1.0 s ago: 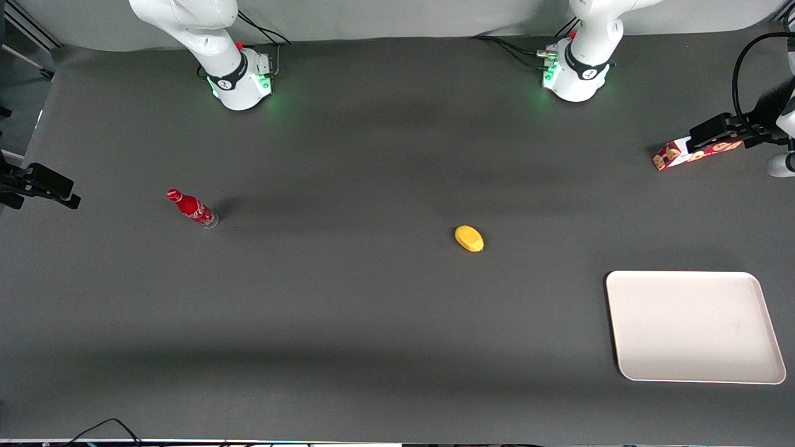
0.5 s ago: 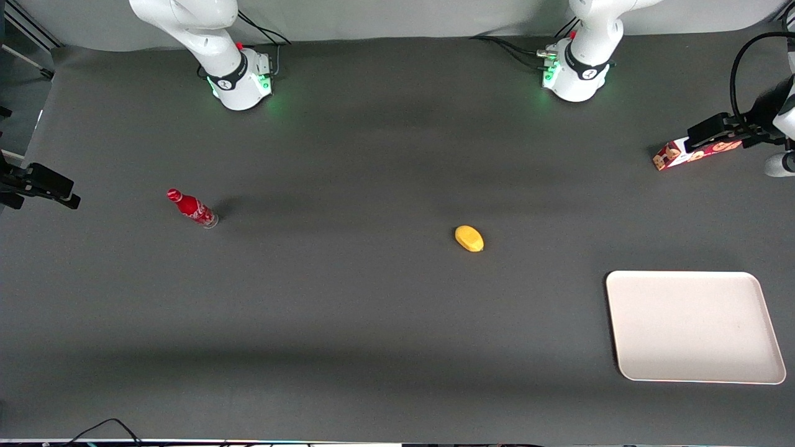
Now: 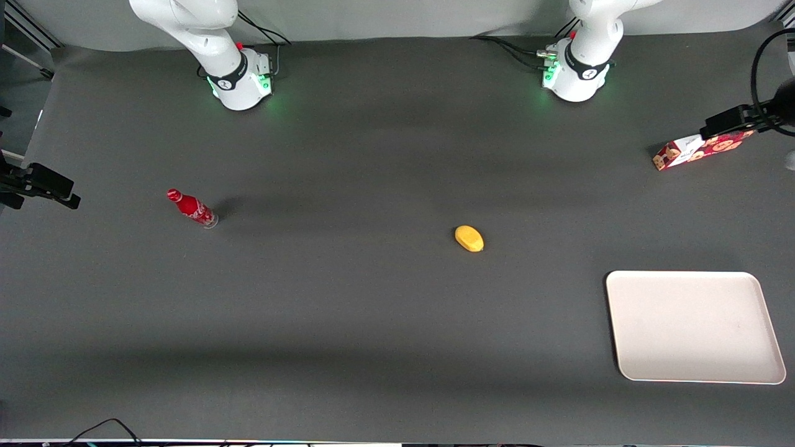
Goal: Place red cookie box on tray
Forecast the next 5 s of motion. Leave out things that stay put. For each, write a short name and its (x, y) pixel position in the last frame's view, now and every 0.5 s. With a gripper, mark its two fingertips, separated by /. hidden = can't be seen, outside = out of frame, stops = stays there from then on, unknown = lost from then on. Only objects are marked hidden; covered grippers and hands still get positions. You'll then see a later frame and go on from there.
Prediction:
red cookie box: (703, 147) (703, 147) (703, 147) (703, 147) (703, 147) (703, 147) (703, 147) (703, 147) (703, 147) (704, 137) (726, 140)
right gripper: (701, 134)/(707, 122) (738, 114)/(743, 104) (776, 95)/(779, 87) (785, 106)/(788, 99) (776, 123)/(782, 114) (741, 142)/(747, 113) (729, 143)/(727, 117) (718, 145)/(714, 123) (717, 146)/(712, 126) (718, 142)/(715, 129) (741, 146)/(743, 134)

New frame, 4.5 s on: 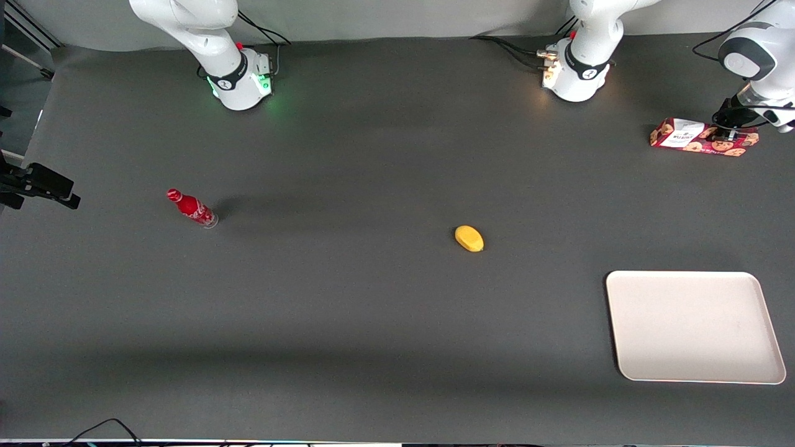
red cookie box: (704, 137) (727, 141) (751, 144) (778, 146) (790, 194) (793, 241) (775, 295) (763, 312) (766, 320) stops
right gripper: (718, 142)/(715, 129) (743, 147)/(745, 135) (769, 152)/(774, 140) outside outside outside (770, 309)/(786, 307) (760, 313)/(777, 312) (762, 321)/(779, 320) (764, 315)/(775, 310) (765, 300)/(767, 291)

